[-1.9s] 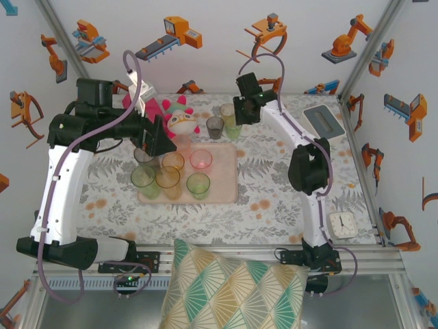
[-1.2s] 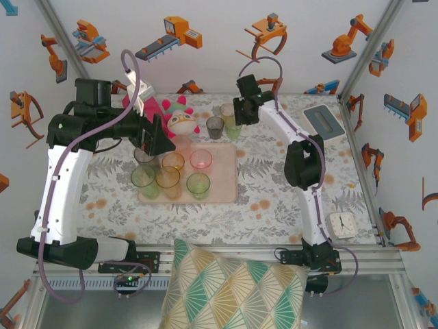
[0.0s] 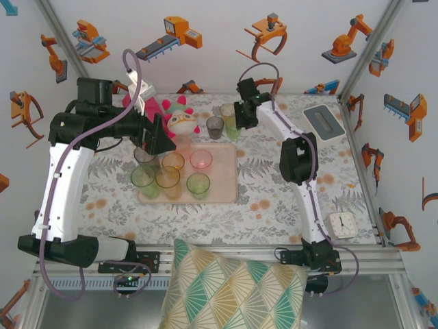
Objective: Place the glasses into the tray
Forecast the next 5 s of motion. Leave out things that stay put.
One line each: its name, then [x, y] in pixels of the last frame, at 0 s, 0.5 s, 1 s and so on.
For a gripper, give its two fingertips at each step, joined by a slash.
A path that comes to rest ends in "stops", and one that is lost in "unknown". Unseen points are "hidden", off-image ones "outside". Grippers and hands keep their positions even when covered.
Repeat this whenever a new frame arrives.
small light green glass: [233, 129] [234, 131] [234, 130] [235, 130] [236, 128] [238, 123] [231, 127] [214, 131] [209, 136] [207, 138] [205, 140]
robot's right gripper: [239, 119]/[246, 119] [241, 118]/[246, 118] [240, 119]/[246, 118] [242, 120]/[244, 120] [243, 119]/[245, 119] [246, 112]/[248, 112] [236, 116]/[238, 115] [217, 120]/[219, 119] [212, 125]/[214, 124] [209, 128]/[212, 128] [209, 131]/[211, 131]

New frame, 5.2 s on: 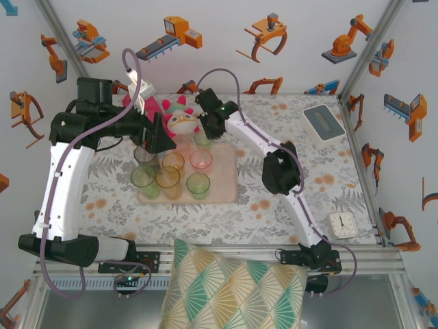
robot's right gripper: [208, 129]/[210, 129] [208, 130]/[210, 130] [208, 131]/[210, 130] [208, 134]/[210, 133] [207, 134]/[211, 133] [206, 134]/[212, 132] [207, 135]/[214, 133] [207, 134]/[214, 131] [207, 129]/[215, 126] [210, 120]/[220, 116] [220, 108]/[230, 107]

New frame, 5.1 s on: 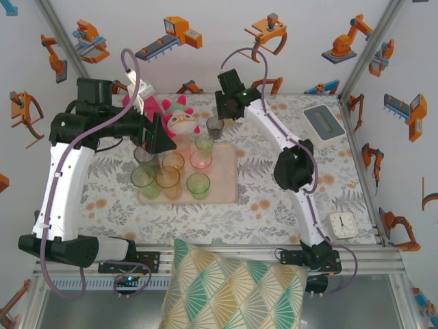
robot's right gripper: [221, 107]/[231, 106] [218, 111]/[227, 111] [218, 114]/[228, 114] [220, 118]/[228, 117] [221, 117]/[228, 117] [221, 119]/[228, 119] [223, 119]/[226, 119] [224, 119]/[225, 119] [224, 119]/[226, 119] [224, 118]/[226, 118] [224, 110]/[226, 110]

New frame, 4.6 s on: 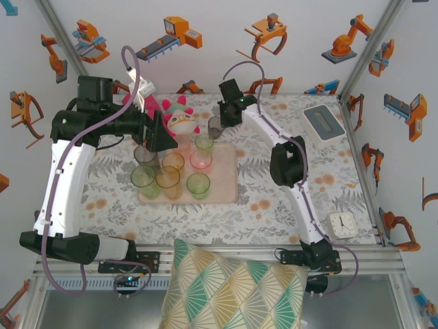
small smoky gray glass: [216, 127] [217, 120] [222, 116] [232, 137] [234, 157] [232, 169] [229, 176] [224, 181] [224, 184] stops
robot's left gripper: [162, 119]/[177, 131] [162, 119]/[177, 130] [162, 119]/[177, 130] [157, 121]/[172, 133] [155, 121]/[171, 132] [155, 120]/[171, 131] stops
robot's right gripper: [224, 117]/[226, 117] [224, 110]/[226, 110] [230, 104]/[232, 104] [241, 123]/[243, 123] [242, 143]/[244, 143] [242, 156]/[244, 156] [234, 163]/[237, 162] [229, 168]/[233, 167] [228, 172]/[232, 171] [227, 172]/[235, 170] [231, 132]/[241, 130]

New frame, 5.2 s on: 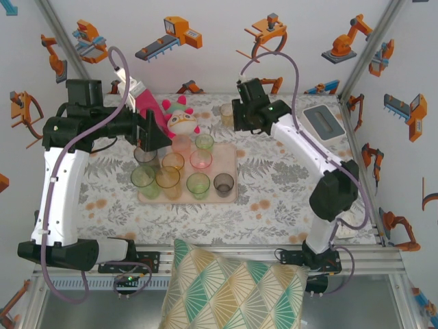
robot's right gripper: [237, 116]/[247, 115] [232, 105]/[242, 105] [235, 99]/[245, 99] [236, 100]/[245, 101] [236, 102]/[244, 103] [238, 103]/[246, 104] [238, 108]/[245, 109] [239, 109]/[243, 110] [241, 108]/[242, 108] [242, 106]/[242, 106] [246, 102]/[246, 102]

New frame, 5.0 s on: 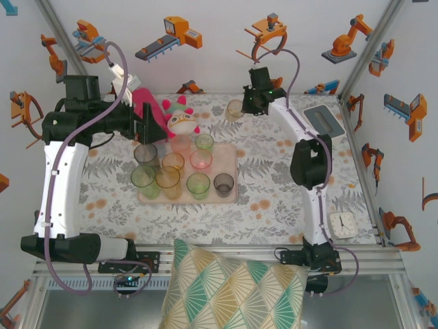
small pale amber glass: [235, 111] [238, 125] [229, 144] [225, 155] [224, 159] stops
robot's left gripper: [147, 113]/[165, 121] [137, 110]/[158, 116] [132, 110]/[154, 115] [132, 110]/[153, 115] [133, 110]/[154, 114] [133, 111]/[154, 115] [133, 111]/[154, 115] [134, 111]/[154, 115] [135, 111]/[155, 116] [140, 113]/[157, 118] [141, 113]/[158, 119]
robot's right gripper: [246, 102]/[247, 102] [249, 116]/[249, 116] [237, 134]/[237, 134] [233, 144]/[233, 144] [230, 148]/[231, 148] [229, 149]/[230, 148] [227, 149]/[233, 147] [232, 138]/[239, 137] [247, 157]/[253, 156] [239, 161]/[244, 161] [237, 164]/[242, 164]

